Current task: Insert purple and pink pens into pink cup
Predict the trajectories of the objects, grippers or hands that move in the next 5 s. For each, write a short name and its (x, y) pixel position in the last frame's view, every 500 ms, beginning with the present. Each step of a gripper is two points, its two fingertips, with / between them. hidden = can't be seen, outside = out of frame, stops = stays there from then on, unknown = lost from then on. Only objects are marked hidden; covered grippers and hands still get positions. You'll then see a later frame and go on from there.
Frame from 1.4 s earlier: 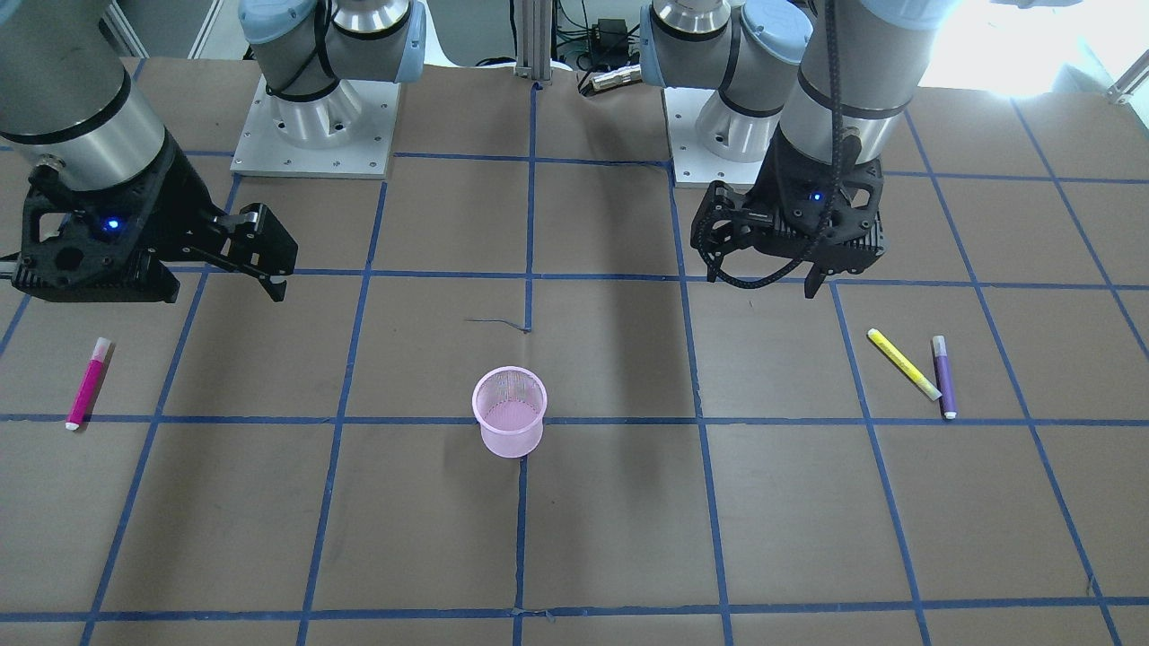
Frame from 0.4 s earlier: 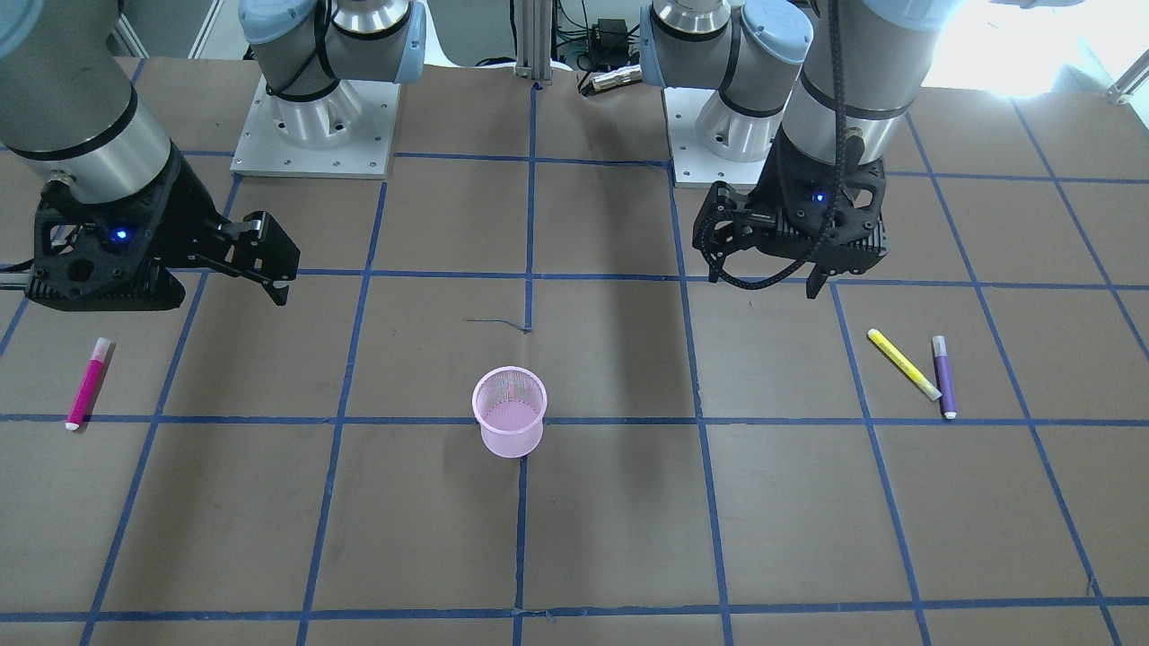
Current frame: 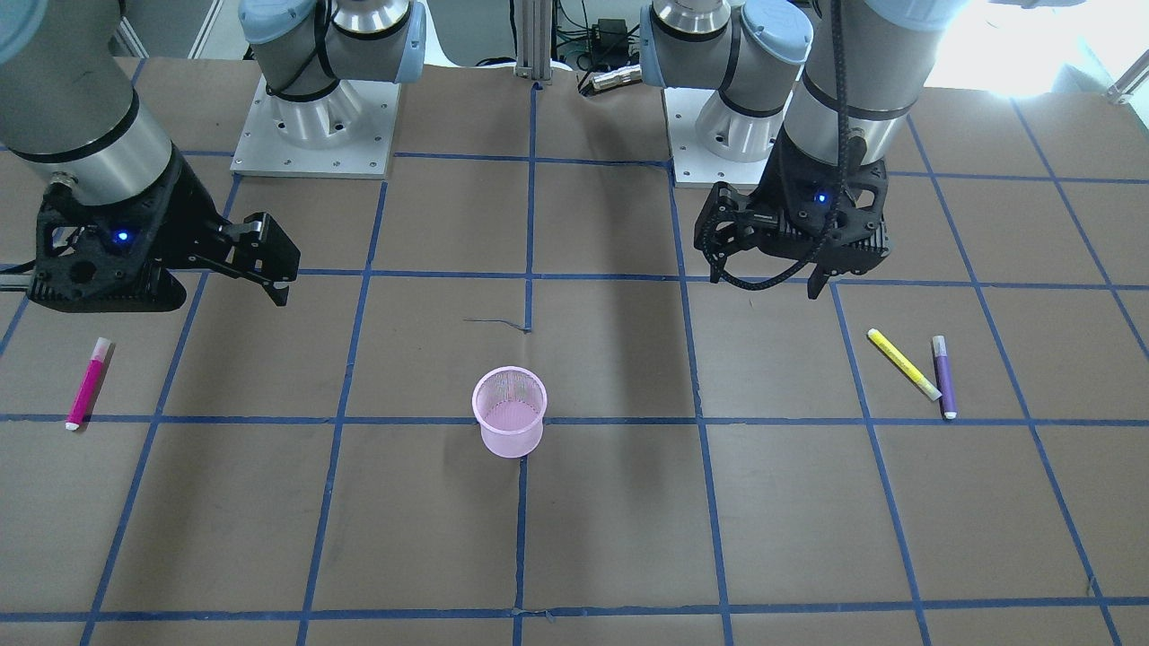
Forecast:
robot's left gripper: (804, 294)/(716, 280) (805, 294)/(717, 280) (806, 294)/(718, 280) (807, 294)/(719, 280) (807, 294)/(719, 280) (807, 295)/(720, 280) (807, 295)/(720, 280) (830, 304)/(744, 289) (912, 365)/(833, 343) (962, 403)/(891, 371) (1008, 396)/(940, 366)
robot's right gripper: (281, 298)/(185, 299) (269, 304)/(173, 304) (227, 315)/(133, 310) (266, 310)/(173, 306) (279, 311)/(186, 307) (280, 317)/(189, 314) (279, 322)/(189, 319) (206, 361)/(120, 359) (101, 410)/(20, 406) (67, 435)/outside (83, 442)/(13, 444)

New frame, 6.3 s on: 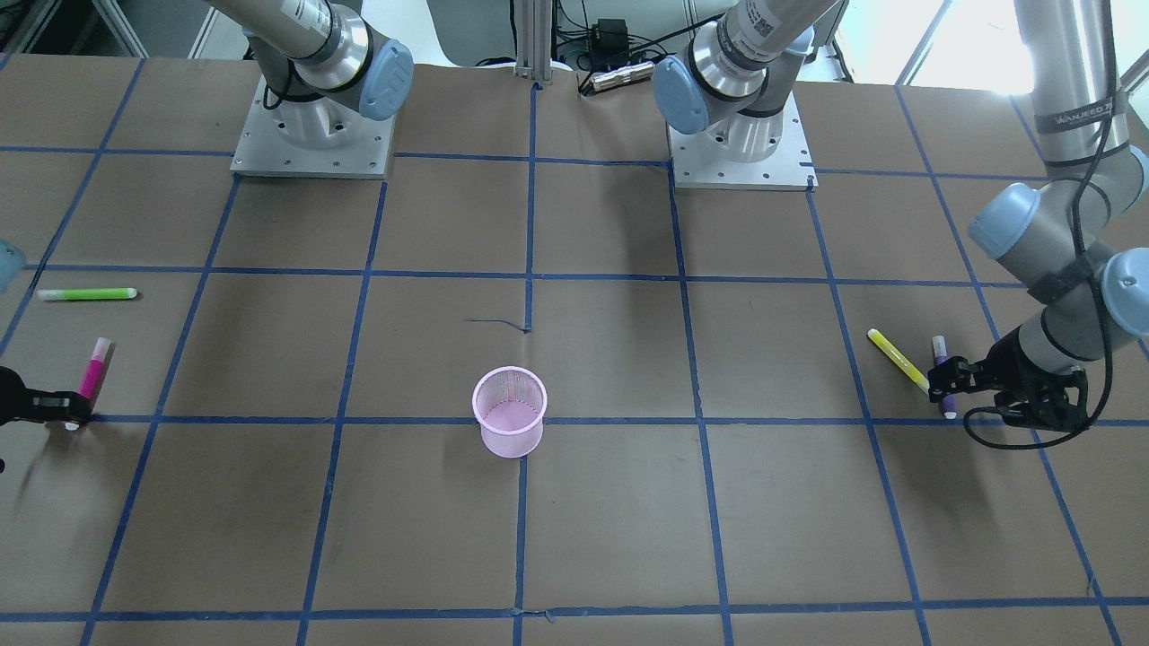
pink pen: (88, 384) (72, 379) (160, 391) (262, 406) (350, 411) (417, 403) (483, 395) (507, 398) (503, 408) stops
purple pen: (943, 377) (943, 377) (948, 378) (953, 380) (940, 385) (894, 396) (849, 407) (802, 409) (740, 403) (629, 388) (564, 388)
robot's left gripper: (994, 403)/(933, 397) (981, 407)/(928, 402) (965, 408)/(937, 405) (955, 408)/(948, 407) (985, 417)/(980, 417) (969, 438)/(963, 436) (872, 447)/(865, 444) (773, 436)/(766, 432) (747, 435)/(741, 430) (633, 415)/(628, 410) (486, 385)/(482, 379)
robot's right gripper: (85, 414)/(37, 413) (69, 409)/(55, 409) (67, 426)/(52, 426) (206, 441)/(188, 444) (411, 430)/(394, 434) (491, 416)/(476, 419) (514, 408)/(499, 411) (521, 418)/(499, 421) (505, 436)/(440, 441) (371, 469)/(279, 473) (259, 446)/(163, 451)

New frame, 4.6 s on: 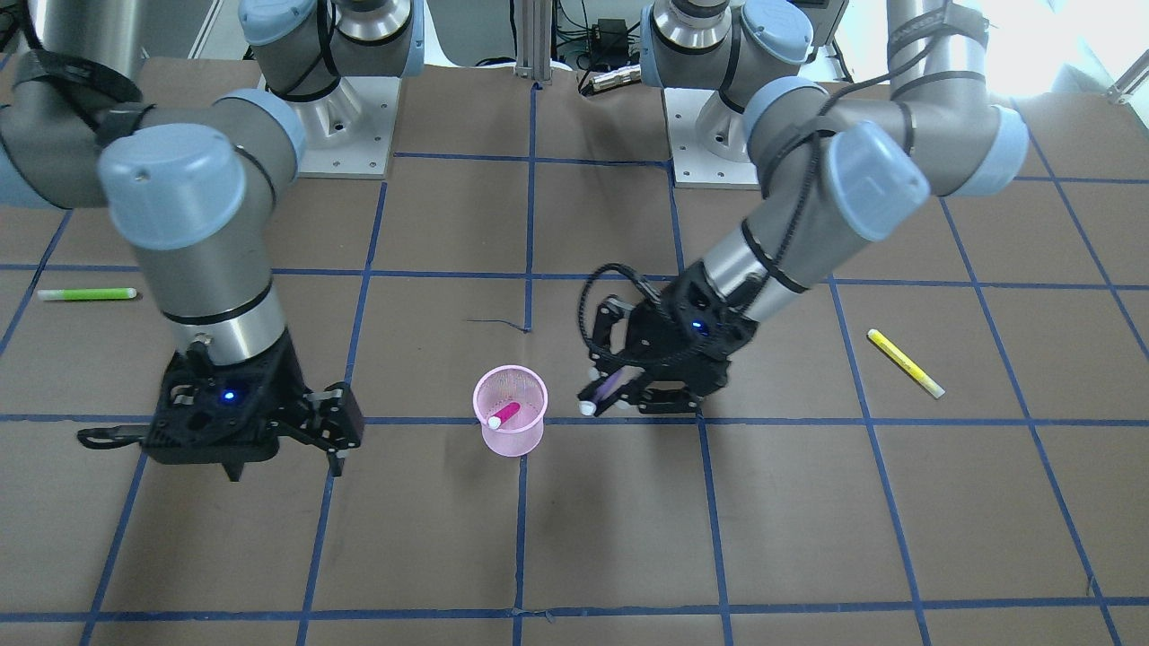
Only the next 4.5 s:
purple pen: (609, 386) (554, 388) (499, 391) (497, 405) (509, 421) stops
robot's left gripper: (595, 408)/(590, 402) (478, 386)/(473, 380) (464, 405)/(459, 399) (466, 422)/(461, 414) (491, 439)/(452, 384) (502, 429)/(449, 366) (574, 394)/(499, 347) (719, 312)/(634, 295) (785, 260)/(699, 256) (800, 254)/(714, 252)
robot's right gripper: (341, 468)/(248, 472) (246, 442)/(150, 447) (241, 387)/(145, 391) (255, 357)/(162, 360) (272, 354)/(179, 355) (275, 356)/(182, 357) (275, 354)/(181, 356) (300, 333)/(206, 337) (316, 308)/(222, 313) (331, 310)/(238, 317)

